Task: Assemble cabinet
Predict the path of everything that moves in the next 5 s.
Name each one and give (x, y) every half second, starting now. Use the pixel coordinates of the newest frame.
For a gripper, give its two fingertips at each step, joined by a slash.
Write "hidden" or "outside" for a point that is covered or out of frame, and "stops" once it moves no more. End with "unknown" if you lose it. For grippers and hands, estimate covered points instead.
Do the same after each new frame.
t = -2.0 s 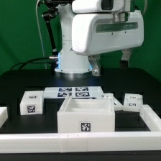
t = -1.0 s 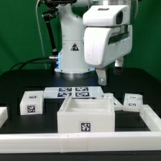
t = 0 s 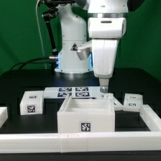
white cabinet body: (87, 116) (87, 116) (87, 116) (87, 116) (87, 116) (87, 116) (86, 114) (89, 116) (96, 118) (114, 119) (125, 119)
gripper: (104, 91)/(106, 81) (101, 94)/(102, 83) (100, 103)/(101, 92) (98, 107)/(99, 95) (98, 110)/(99, 97) (98, 106)/(99, 101) (98, 103)/(98, 103) (98, 103)/(98, 103) (103, 106)/(103, 105) (120, 108)/(120, 107) (128, 107)/(128, 107)

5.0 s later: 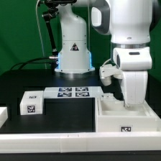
white cabinet door: hidden hidden (133, 103) (133, 103) (133, 103) (133, 103) (133, 103) (133, 103) (132, 103) (131, 103) (130, 99)
white cabinet door: (109, 102) (109, 102) (109, 102) (109, 102) (109, 102) (109, 102) (109, 102) (109, 102) (105, 102) (101, 102) (100, 102)
gripper: (128, 107)/(128, 107) (127, 107)/(126, 104) (126, 104)/(124, 93) (122, 88)/(125, 80) (131, 89)/(133, 81) (130, 94)/(133, 85) (133, 99)/(136, 90) (135, 103)/(137, 94) (133, 104)/(135, 97) (134, 101)/(134, 100) (134, 100)/(134, 99)

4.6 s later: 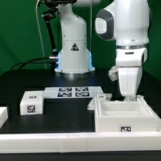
white cabinet door: (131, 103) (130, 98) (129, 94) (128, 89) (127, 90) (127, 91) (127, 92) (127, 92) (128, 92) (129, 94) (130, 97)
gripper: (134, 101)/(134, 100) (134, 97)/(134, 96) (129, 84)/(129, 83) (128, 87)/(128, 86) (128, 87)/(127, 87) (127, 88)/(127, 87) (127, 89)/(127, 88) (128, 89)/(128, 88) (129, 89)/(128, 88) (130, 91)/(130, 90) (130, 93)/(130, 92)

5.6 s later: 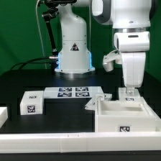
white cabinet body: (124, 119) (122, 118) (120, 118) stops
white cabinet door: (130, 98) (131, 103) (131, 107) (130, 108) stops
gripper: (130, 94)/(130, 93) (131, 99)/(131, 98) (131, 105)/(131, 104) (132, 104)/(132, 103) (131, 94)/(130, 87) (117, 78)/(121, 72) (114, 79)/(119, 73) (107, 86)/(112, 79) (100, 95)/(107, 87) (95, 100)/(103, 91) (96, 102)/(103, 93)

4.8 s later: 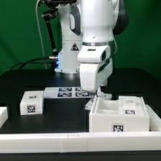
white cabinet door: (99, 102) (99, 102) (99, 102) (101, 99) (105, 96) (108, 92) (109, 90) (109, 90) (109, 90) (108, 91) (107, 91)
gripper: (96, 102)/(103, 92) (97, 101)/(101, 95) (99, 98)/(100, 98) (100, 98)/(100, 97) (109, 87)/(109, 86) (109, 87)/(109, 86) (109, 85)/(109, 84) (109, 86)/(109, 85) (110, 86)/(111, 86) (107, 87)/(107, 86) (108, 87)/(108, 86)

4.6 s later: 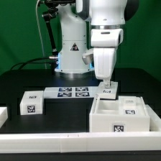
white cabinet body: (120, 118) (120, 118) (120, 118) (120, 118) (120, 118) (120, 118) (120, 118) (121, 119) (123, 119) stops
white cabinet door: (130, 108) (130, 108) (130, 108) (130, 108) (130, 108) (130, 108) (131, 108) (132, 109) (133, 109) stops
white cabinet door: (107, 91) (108, 91) (108, 92) (108, 92) (109, 93) (109, 94) (108, 95) (109, 99) (109, 103) (110, 108) (110, 108)
gripper: (107, 86)/(107, 86) (108, 87)/(108, 86) (108, 88)/(108, 87) (108, 88)/(108, 87) (108, 89)/(109, 88) (108, 90)/(108, 89) (107, 91)/(107, 90) (108, 96)/(108, 95) (109, 101)/(109, 100) (109, 104)/(109, 103) (109, 103)/(109, 101)

